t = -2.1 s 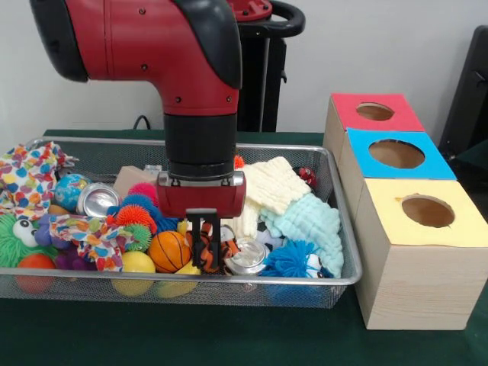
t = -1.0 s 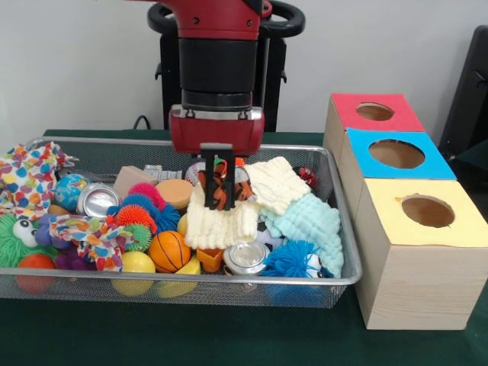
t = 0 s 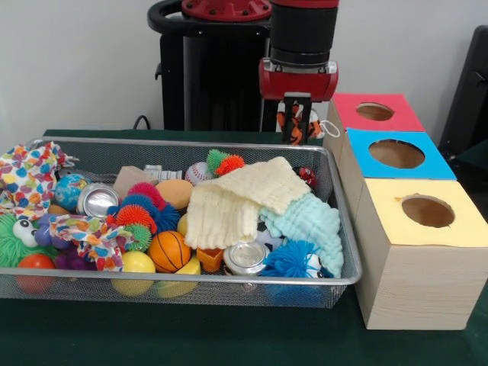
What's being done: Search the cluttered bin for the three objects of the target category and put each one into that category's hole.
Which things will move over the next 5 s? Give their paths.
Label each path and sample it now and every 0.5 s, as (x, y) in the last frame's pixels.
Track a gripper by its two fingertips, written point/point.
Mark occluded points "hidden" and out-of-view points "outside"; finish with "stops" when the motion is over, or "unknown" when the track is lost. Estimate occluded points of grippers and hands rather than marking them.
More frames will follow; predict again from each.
orange striped tiger plush toy: (298, 124) (314, 104) (343, 88) (375, 82) (374, 89) (363, 98) (364, 98) (370, 97) stops
gripper: (291, 141)/(291, 141) (304, 120)/(304, 120) (334, 104)/(333, 104) (365, 98)/(365, 98) (360, 105)/(360, 105) (347, 112)/(347, 112) (348, 112)/(348, 112) (356, 110)/(356, 110) (370, 111)/(346, 107) stops

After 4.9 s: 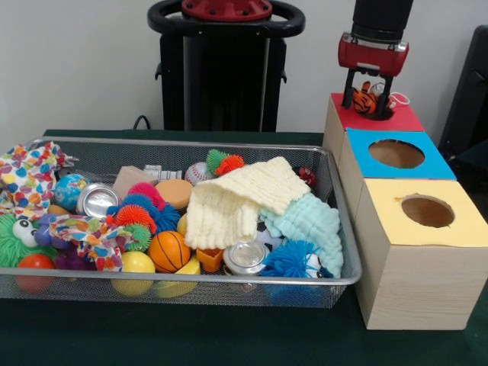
gripper: (369, 112)/(345, 107) (356, 109)/(355, 109) (355, 111)/(355, 111) (355, 114)/(355, 114) (354, 114)/(354, 114) (355, 114)/(355, 114) (355, 114)/(355, 113) (358, 114)/(358, 114) stops

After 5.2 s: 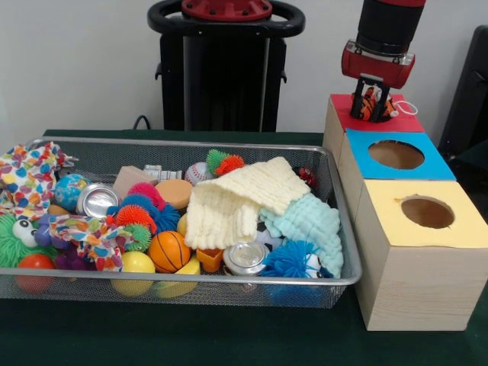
gripper: (363, 120)/(355, 118) (365, 121)/(353, 117) (365, 121)/(353, 117) (366, 120)/(354, 117) (366, 120)/(354, 116) (366, 119)/(354, 116) (366, 119)/(352, 114) (367, 118)/(349, 112) (379, 118)/(354, 110) (383, 109)/(357, 101) (383, 109)/(358, 102)

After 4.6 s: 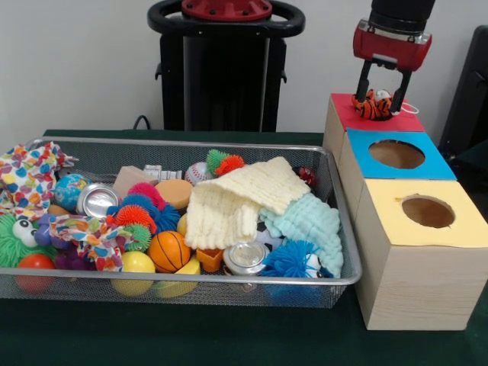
orange striped tiger plush toy: (375, 105) (375, 105) (375, 105) (377, 100) (379, 96) (377, 96) (373, 96) (374, 100) (376, 104) stops
gripper: (384, 108)/(358, 101) (384, 109)/(358, 102) (371, 114)/(371, 114) (385, 106)/(385, 106) (387, 104)/(387, 104) (385, 103)/(385, 103) (384, 103)/(382, 103) (387, 108)/(362, 101) (381, 110)/(357, 102) (376, 113)/(351, 105) (378, 116)/(353, 108)

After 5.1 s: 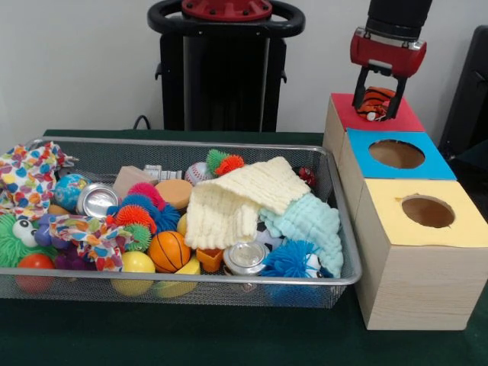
gripper: (379, 115)/(354, 107) (388, 102)/(367, 96) (377, 90)/(377, 90) (370, 93)/(370, 93) (348, 119)/(348, 119) (347, 120)/(347, 120) (349, 119)/(349, 119) (352, 118)/(352, 118) (360, 117)/(360, 117) (375, 108)/(375, 108) (372, 109)/(372, 109)

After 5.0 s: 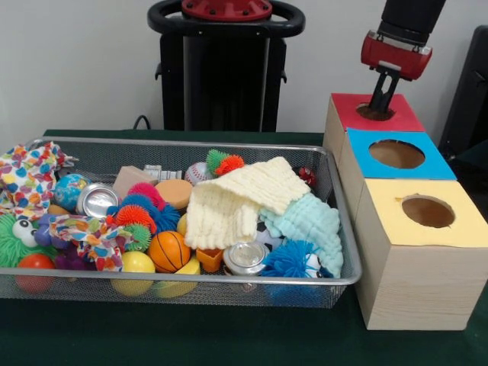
gripper: (371, 109)/(371, 109) (338, 119)/(338, 119) (291, 145)/(291, 145) (263, 185)/(262, 184) (288, 194)/(259, 189) (264, 170)/(234, 169) (160, 173)/(136, 171) (163, 183)/(139, 184) (168, 183)/(144, 187) (179, 170)/(154, 175) (168, 154)/(139, 158)

